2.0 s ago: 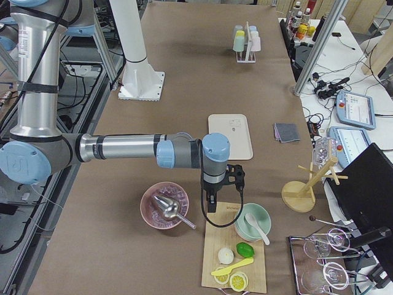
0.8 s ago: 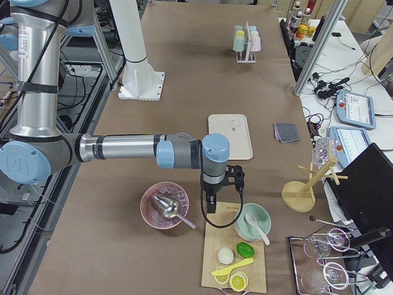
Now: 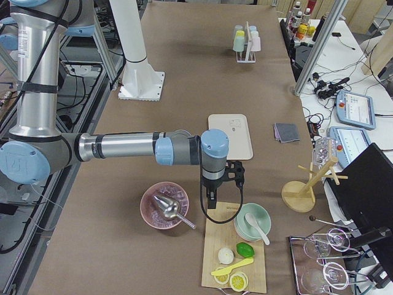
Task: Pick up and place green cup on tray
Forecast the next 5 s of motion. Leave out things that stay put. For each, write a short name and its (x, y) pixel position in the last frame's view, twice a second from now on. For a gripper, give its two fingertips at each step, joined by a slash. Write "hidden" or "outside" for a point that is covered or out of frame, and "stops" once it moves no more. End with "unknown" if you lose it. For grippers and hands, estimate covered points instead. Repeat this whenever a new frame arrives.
robot's left gripper: outside outside outside outside/(228, 2) (226, 9)/(226, 14) (221, 16)/(219, 20) (223, 22)/(216, 27) (225, 27)/(213, 32) (227, 32)/(215, 37) (230, 34)/(220, 36) (231, 39)/(223, 37)
robot's right gripper: (210, 185)/(211, 206) (209, 182)/(211, 203) (217, 169)/(218, 189) (231, 156)/(232, 173) (240, 151)/(241, 166) (238, 152)/(239, 164) (236, 155)/(237, 165) (235, 155)/(236, 164) stops

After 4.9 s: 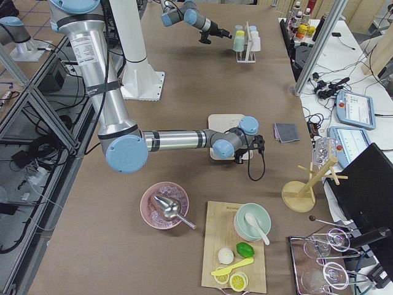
cream rectangular tray: (230, 136) (230, 135) (230, 133) (233, 119) (235, 104) (227, 90) (221, 81) (218, 81) (216, 83) (215, 85) (215, 86)
pale green cup: (239, 44) (239, 44) (239, 44) (239, 44) (239, 44) (239, 44) (239, 44) (239, 44) (239, 43) (240, 41) (242, 35)
robot's left gripper: (230, 38)/(223, 37) (231, 41)/(224, 38) (231, 45)/(225, 40) (233, 47)/(227, 42) (236, 48)/(230, 43) (237, 47)/(231, 42) (239, 47)/(233, 42) (240, 47)/(234, 41) (242, 47)/(236, 42) (243, 45)/(238, 41) (245, 38)/(240, 34)
robot's right gripper: (236, 156)/(236, 162) (236, 159)/(236, 159) (237, 156)/(237, 157) (242, 144)/(242, 144) (237, 119)/(237, 120) (229, 100)/(229, 100) (225, 96)/(225, 97) (221, 96)/(221, 97) (219, 98)/(219, 99) (219, 101)/(219, 101) (219, 102)/(219, 103)

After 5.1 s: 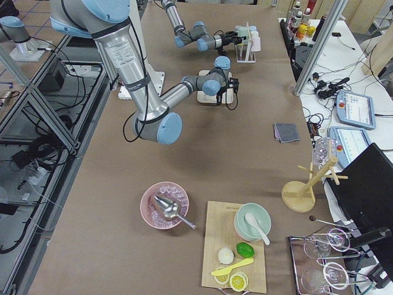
pale green cup: (243, 34) (243, 31) (240, 35) (238, 41) (235, 48) (229, 62) (223, 68) (218, 73) (217, 76) stops
robot's left gripper: (245, 38)/(241, 34) (245, 35)/(240, 31) (243, 25)/(239, 22) (243, 30)/(239, 31) (239, 45)/(233, 51) (234, 63)/(226, 70) (226, 70)/(217, 74) (222, 76)/(213, 79) (220, 80)/(211, 83) stops
robot's right gripper: (219, 102)/(219, 104) (221, 98)/(221, 109) (233, 108)/(234, 121) (240, 131)/(244, 145) (220, 170)/(223, 188) (197, 196)/(198, 217) (193, 200)/(195, 221) stops

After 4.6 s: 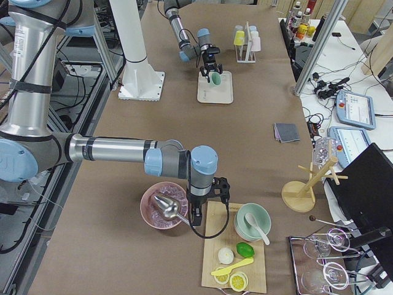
robot's left gripper: (218, 82)/(209, 84) (218, 83)/(209, 84) (219, 83)/(209, 85) (219, 82)/(208, 84) (220, 81)/(208, 83) (222, 78)/(209, 81) (232, 74)/(219, 77) (243, 63)/(230, 69) (258, 45)/(248, 53) (262, 23)/(256, 31) (250, 4)/(248, 8)

